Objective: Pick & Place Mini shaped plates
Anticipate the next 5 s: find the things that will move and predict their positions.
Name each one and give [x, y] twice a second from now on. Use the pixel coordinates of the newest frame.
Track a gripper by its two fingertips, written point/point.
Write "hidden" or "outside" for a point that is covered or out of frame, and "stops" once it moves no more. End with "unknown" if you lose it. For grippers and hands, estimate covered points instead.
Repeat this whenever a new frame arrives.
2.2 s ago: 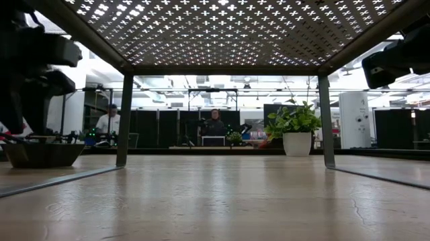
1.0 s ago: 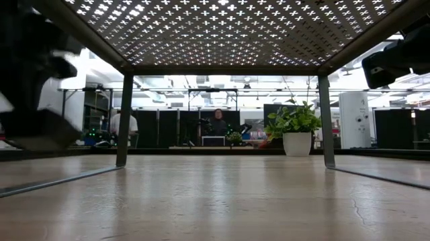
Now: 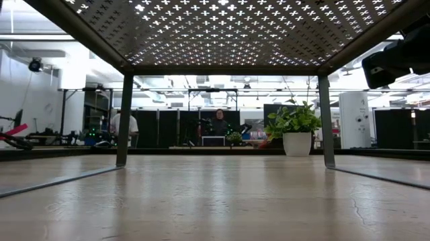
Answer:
black faceted mini plate: [116, 37] [135, 31] [155, 24] [166, 25] stops
robot's left gripper: [105, 7]/[105, 7] outside outside outside outside outside outside outside outside outside outside

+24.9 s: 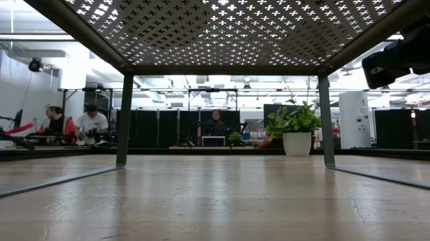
robot's left gripper: outside outside outside outside outside outside outside outside outside [72, 9]/[72, 9] [65, 28]/[65, 28]

